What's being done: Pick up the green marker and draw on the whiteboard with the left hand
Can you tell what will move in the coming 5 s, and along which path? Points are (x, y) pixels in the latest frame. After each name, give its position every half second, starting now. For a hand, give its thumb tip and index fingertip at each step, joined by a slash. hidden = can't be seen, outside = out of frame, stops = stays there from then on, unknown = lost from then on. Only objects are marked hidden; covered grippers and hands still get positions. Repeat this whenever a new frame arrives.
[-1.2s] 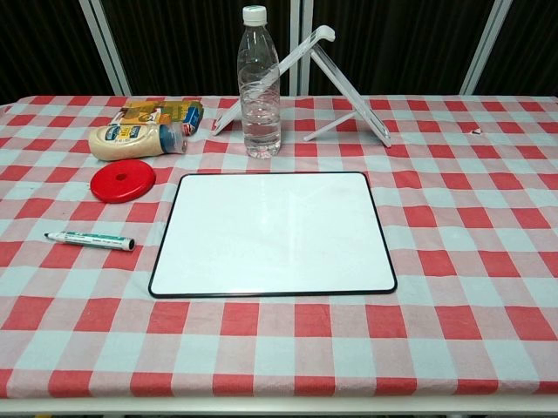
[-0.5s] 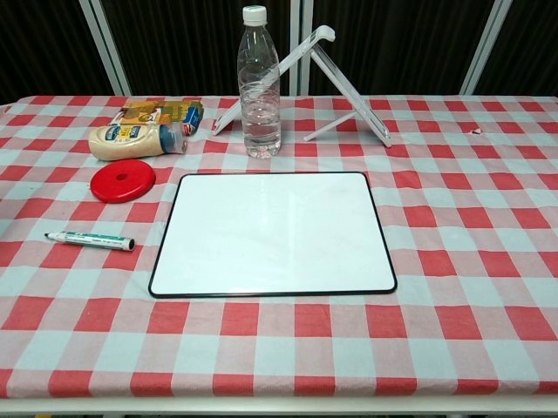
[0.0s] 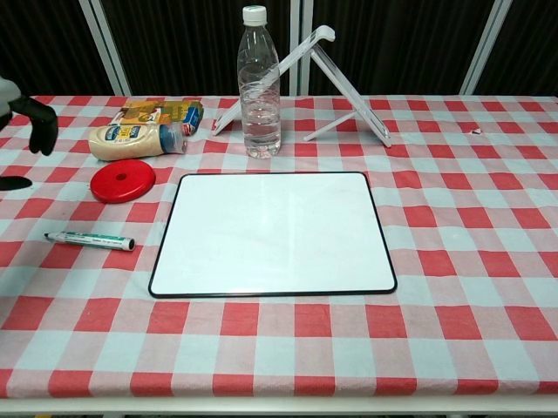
green and white marker: (91, 240) (91, 240) (91, 240) (90, 240) (86, 243) (99, 221) (149, 186) (225, 168) (248, 188) (241, 200) (286, 199)
five-fingered robot hand: (31, 183)/(46, 154) (77, 228)/(91, 206) (108, 245)/(120, 225) (112, 246)/(121, 232) (110, 249)/(118, 235) (121, 221)/(126, 205) (166, 178)/(165, 165) (238, 157)/(232, 149) (263, 178)/(261, 169) (259, 192)/(260, 179) (305, 191)/(306, 177)

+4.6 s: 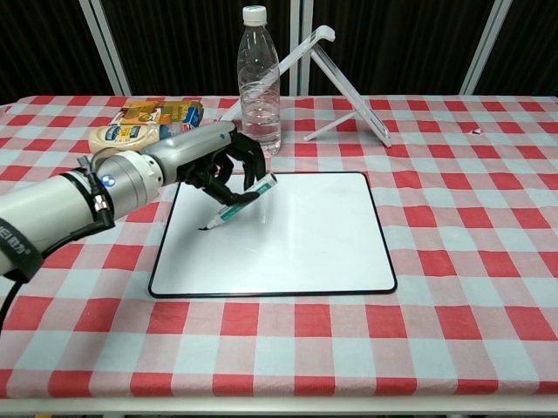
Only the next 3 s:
green and white marker: (240, 203) (297, 198) (264, 189) (263, 211) (221, 207) (126, 208) (91, 219)
five-fingered robot hand: (258, 195)/(260, 181) (316, 190)/(317, 176) (282, 183)/(283, 170) (282, 204)/(284, 190) (242, 201)/(245, 187) (142, 207)/(157, 189) outside

